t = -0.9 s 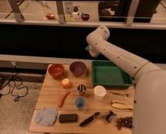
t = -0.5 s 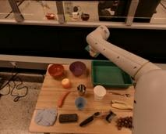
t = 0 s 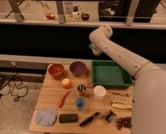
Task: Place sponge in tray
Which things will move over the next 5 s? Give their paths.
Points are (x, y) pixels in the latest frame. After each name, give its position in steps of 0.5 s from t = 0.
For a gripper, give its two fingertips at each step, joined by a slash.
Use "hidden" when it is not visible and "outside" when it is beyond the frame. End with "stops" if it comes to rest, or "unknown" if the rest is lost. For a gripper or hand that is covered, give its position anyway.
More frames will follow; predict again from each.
blue sponge: (96, 49) (108, 48) (112, 52) (114, 54) (114, 56) (114, 58) (114, 59) (118, 61) (122, 64) (125, 67) (126, 68)
robot's right gripper: (97, 51)/(99, 47) (108, 50)/(111, 47) (112, 53)/(115, 49) (114, 55)/(118, 52) (112, 57)/(116, 54) (113, 59)/(117, 56) (113, 59)/(117, 56) (115, 61)/(119, 58) (125, 68)/(129, 65) (126, 68)/(129, 66) (123, 70)/(132, 64)

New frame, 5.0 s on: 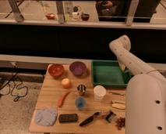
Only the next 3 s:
blue sponge: (126, 68) (126, 69) (120, 79) stops

